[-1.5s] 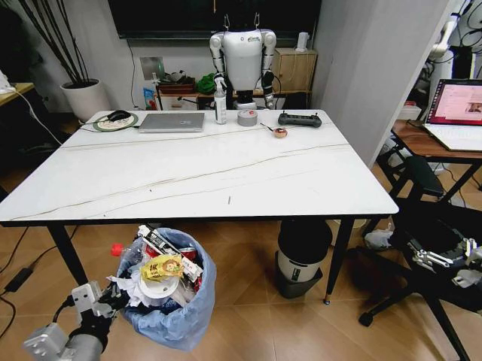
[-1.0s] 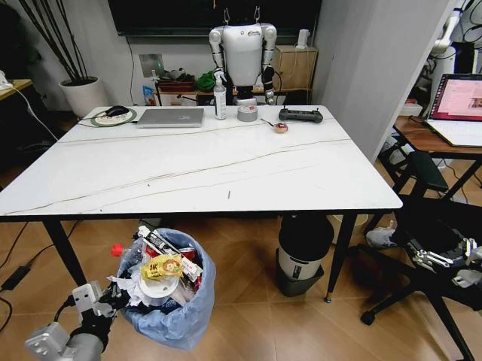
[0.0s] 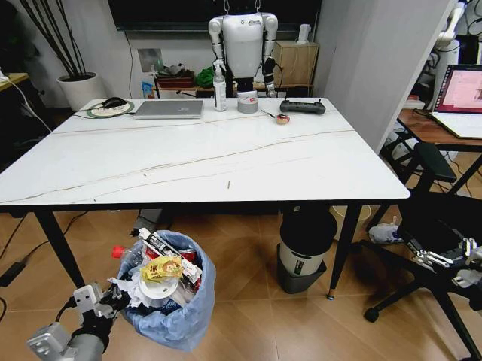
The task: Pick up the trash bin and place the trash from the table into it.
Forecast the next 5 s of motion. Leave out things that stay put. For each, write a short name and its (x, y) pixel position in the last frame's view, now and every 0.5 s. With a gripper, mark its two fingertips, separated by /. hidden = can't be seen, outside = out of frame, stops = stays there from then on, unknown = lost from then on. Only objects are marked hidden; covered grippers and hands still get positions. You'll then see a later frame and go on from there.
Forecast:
trash bin with blue liner: (167, 290) (168, 290) (168, 290) (169, 291) (170, 293) (170, 295) (169, 295) (169, 294) (170, 295) (171, 297) (174, 298)
robot's left gripper: (126, 275)/(126, 275) (127, 276)/(127, 276) (127, 276)/(127, 276) (128, 277)/(128, 277) (129, 279)/(129, 279) (130, 281)/(130, 281) (128, 280)/(128, 280) (128, 280)/(128, 280) (129, 280)/(129, 280) (131, 283)/(132, 283) (134, 286)/(134, 286)

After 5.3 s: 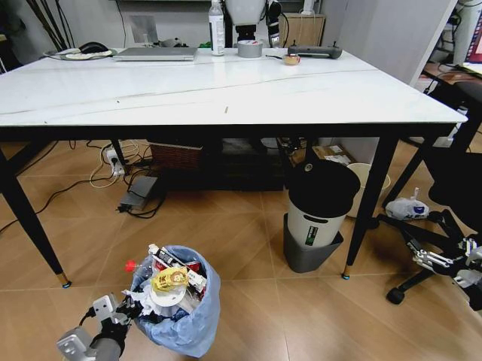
trash bin with blue liner: (176, 300) (178, 296) (178, 296) (177, 295) (177, 293) (177, 292) (178, 291) (180, 292) stops
robot's left gripper: (138, 289)/(138, 289) (141, 285)/(141, 285) (140, 285)/(141, 285) (140, 285)/(140, 285) (140, 285)/(140, 285) (142, 284)/(142, 284) (143, 284)/(143, 284) (144, 285)/(145, 285) (143, 287)/(149, 283) (136, 291)/(156, 278) (126, 294)/(152, 280)

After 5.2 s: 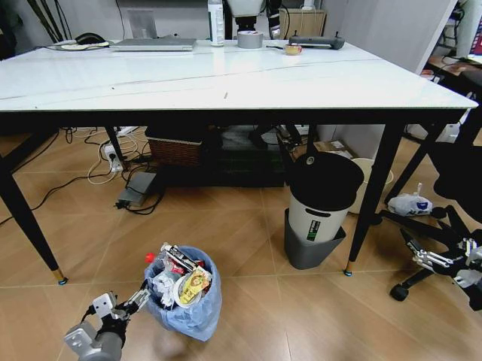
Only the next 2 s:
robot's left gripper: (119, 297)/(146, 282) (114, 297)/(141, 282) (95, 294)/(126, 279) (78, 268)/(117, 262) (83, 257)/(124, 255)

